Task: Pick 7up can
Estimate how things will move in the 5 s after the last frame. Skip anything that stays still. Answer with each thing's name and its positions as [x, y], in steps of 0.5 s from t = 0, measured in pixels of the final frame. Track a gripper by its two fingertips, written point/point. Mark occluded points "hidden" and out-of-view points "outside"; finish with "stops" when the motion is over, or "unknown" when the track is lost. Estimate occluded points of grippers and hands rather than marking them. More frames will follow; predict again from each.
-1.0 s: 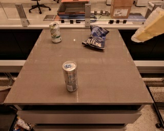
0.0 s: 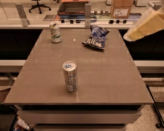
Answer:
robot gripper: [125, 38]/[163, 0] [110, 39]/[148, 0] [98, 40]/[130, 1] [93, 40]/[122, 4] [85, 41]/[113, 9] [77, 43]/[102, 15] [67, 44]/[89, 20] [59, 42]/[80, 20] [54, 41]/[74, 21] [51, 40]/[71, 22] [48, 40]/[68, 23]

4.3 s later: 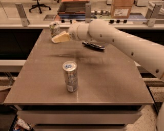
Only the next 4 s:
white and green 7up can: [55, 32] [55, 32] [55, 32] [55, 33] [53, 33] [51, 33] [50, 31] [50, 29] [50, 26]
robot gripper: [53, 40]/[73, 22] [49, 40]/[69, 23] [45, 40]/[65, 24] [43, 39]/[61, 25] [44, 37]/[58, 26] [45, 35]/[54, 27] [45, 32]/[53, 25] [45, 30]/[53, 22] [44, 28]/[53, 20]

